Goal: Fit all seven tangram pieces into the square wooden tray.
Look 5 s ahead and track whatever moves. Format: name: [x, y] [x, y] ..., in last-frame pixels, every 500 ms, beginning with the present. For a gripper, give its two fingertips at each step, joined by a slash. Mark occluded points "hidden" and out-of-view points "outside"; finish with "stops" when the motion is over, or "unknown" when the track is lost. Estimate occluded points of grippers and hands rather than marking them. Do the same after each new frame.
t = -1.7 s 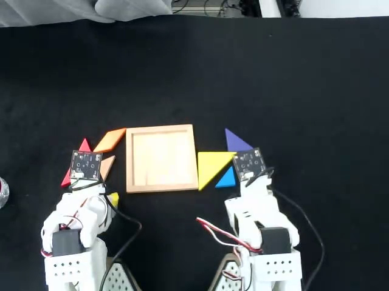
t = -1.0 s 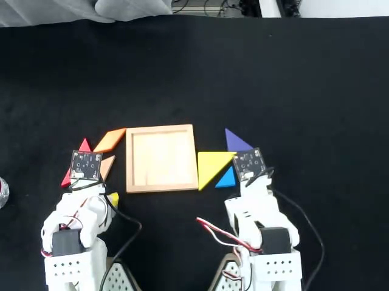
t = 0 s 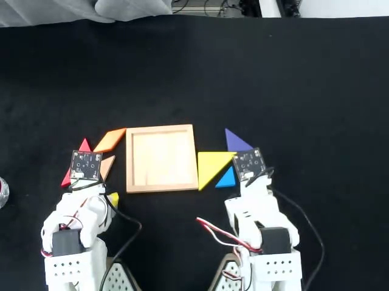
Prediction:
left gripper: [116, 194]/[91, 198] [118, 194]/[93, 198] [120, 194]/[95, 198] [122, 195]/[97, 198] [122, 195]/[97, 198] [122, 195]/[97, 198] [113, 189]/[89, 191] [101, 183]/[78, 182] [89, 176]/[68, 174] [93, 174]/[71, 167] [97, 171]/[74, 161]

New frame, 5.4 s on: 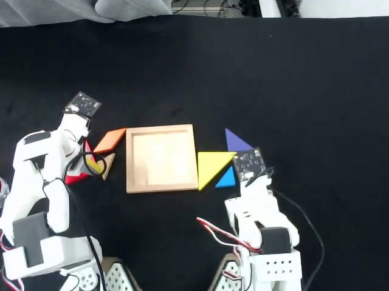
large red triangle: [81, 165] [80, 163] [79, 161] [80, 161] [80, 161] [80, 161] [76, 160] [93, 185] [114, 212] stops
small tan triangle: [106, 165] [104, 163] [106, 164] [106, 164] [106, 164] [106, 164] [106, 164] [111, 159] [115, 154] hidden hidden
left gripper: [100, 169]/[76, 156] [97, 168]/[74, 155] [97, 166]/[72, 153] [97, 168]/[74, 153] [97, 168]/[74, 153] [98, 169]/[76, 154] [93, 167]/[74, 153] [106, 156]/[87, 147] [121, 166]/[103, 158] [120, 194]/[103, 179] [111, 209]/[94, 195]

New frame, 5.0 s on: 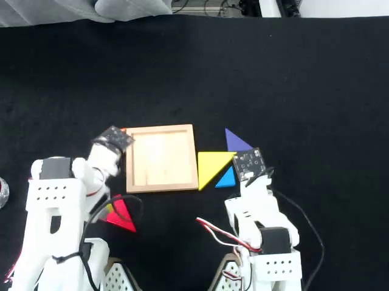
large red triangle: [114, 212] [114, 212] [114, 212] [114, 212] [114, 212] [115, 212] [115, 213] [116, 213] [120, 211] [124, 207] [124, 207]
left gripper: [111, 209]/[94, 195] [109, 235]/[106, 205] [112, 234]/[109, 204] [114, 234]/[111, 202] [117, 233]/[113, 201] [118, 230]/[115, 200] [118, 234]/[115, 201] [118, 234]/[116, 201] [129, 222]/[123, 195] [142, 209]/[131, 188] [124, 222]/[122, 194]

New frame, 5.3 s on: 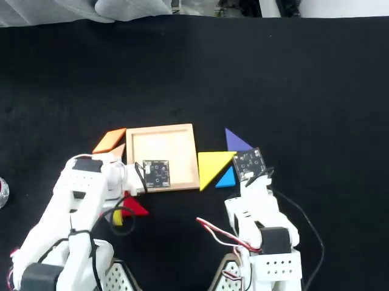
large red triangle: [124, 207] [124, 207] [123, 210] [123, 205] [138, 190] [165, 167] [171, 161] [172, 163] [170, 170] [169, 171] [162, 174]
left gripper: [119, 224]/[118, 193] [120, 226]/[119, 193] [120, 224]/[120, 194] [120, 218]/[120, 191] [135, 202]/[135, 175] [164, 179]/[163, 153] [169, 174]/[169, 147] [170, 176]/[170, 148] [174, 176]/[172, 147] [190, 160]/[181, 141] [183, 166]/[173, 147]

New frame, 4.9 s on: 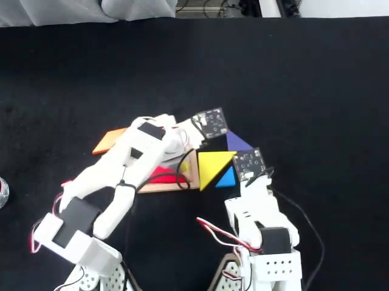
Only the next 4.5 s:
large yellow triangle: [211, 165] [211, 165] [211, 165] [211, 165] [211, 165] [211, 165] [211, 165] [211, 165] [213, 175] [213, 179]
left gripper: [186, 168]/[178, 149] [170, 157]/[154, 141] [153, 156]/[132, 146] [147, 164]/[126, 155] [146, 168]/[124, 159] [146, 171]/[122, 165] [129, 165]/[102, 171] [106, 148]/[76, 162] stops
right gripper: [244, 198]/[252, 196] [244, 198]/[252, 196] [242, 192]/[249, 190] [245, 176]/[253, 174] [246, 147]/[255, 145] [244, 140]/[256, 137] [239, 152]/[257, 147] [220, 164]/[241, 151] [229, 170]/[248, 157] [224, 185]/[232, 166]

